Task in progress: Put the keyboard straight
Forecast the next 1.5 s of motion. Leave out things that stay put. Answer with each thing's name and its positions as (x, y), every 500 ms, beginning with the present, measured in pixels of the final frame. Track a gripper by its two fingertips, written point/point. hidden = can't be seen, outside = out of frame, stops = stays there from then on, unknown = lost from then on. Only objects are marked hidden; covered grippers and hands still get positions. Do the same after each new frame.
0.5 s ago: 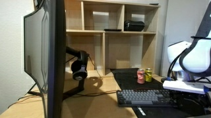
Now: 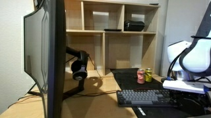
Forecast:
robot gripper: (174, 105)/(201, 111) (174, 105)/(201, 111) (171, 100)/(194, 106) (170, 100)/(194, 105)

